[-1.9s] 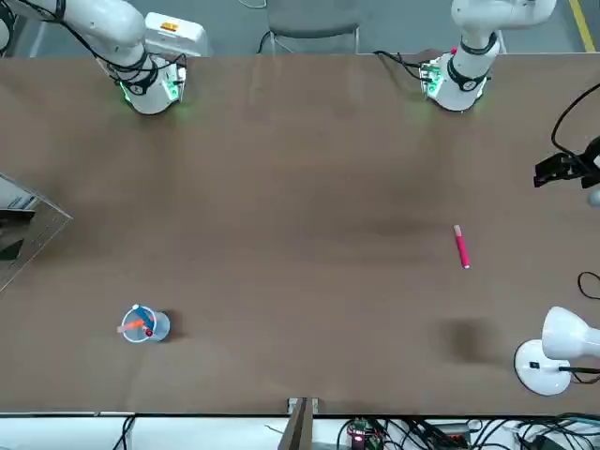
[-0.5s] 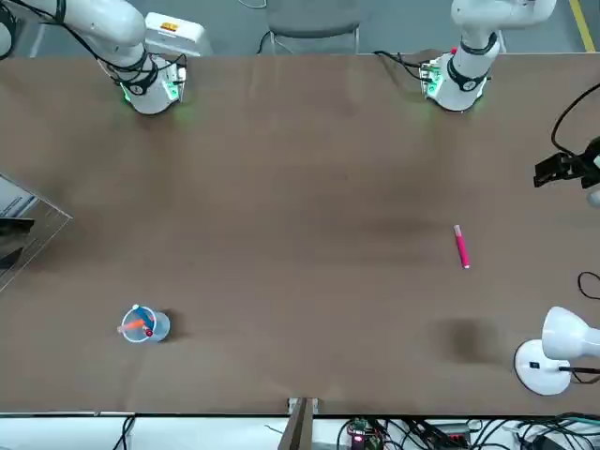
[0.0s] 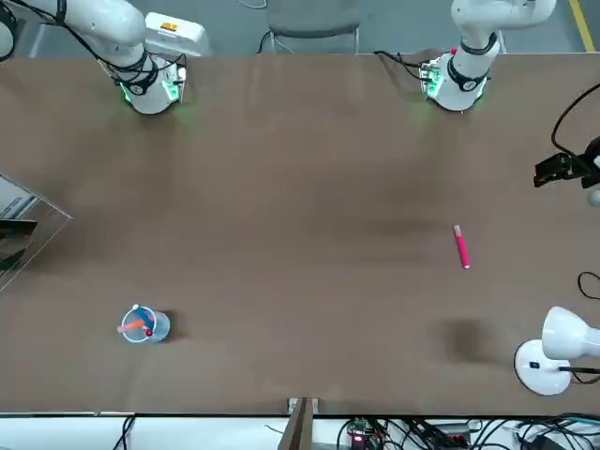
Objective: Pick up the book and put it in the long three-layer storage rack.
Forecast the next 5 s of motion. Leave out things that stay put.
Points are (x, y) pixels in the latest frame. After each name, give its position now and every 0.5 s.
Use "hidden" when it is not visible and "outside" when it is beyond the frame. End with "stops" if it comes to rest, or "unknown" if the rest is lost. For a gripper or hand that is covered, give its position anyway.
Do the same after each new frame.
book with dark cover: (13, 217) (13, 218) (13, 222) (15, 227) (16, 231) stops

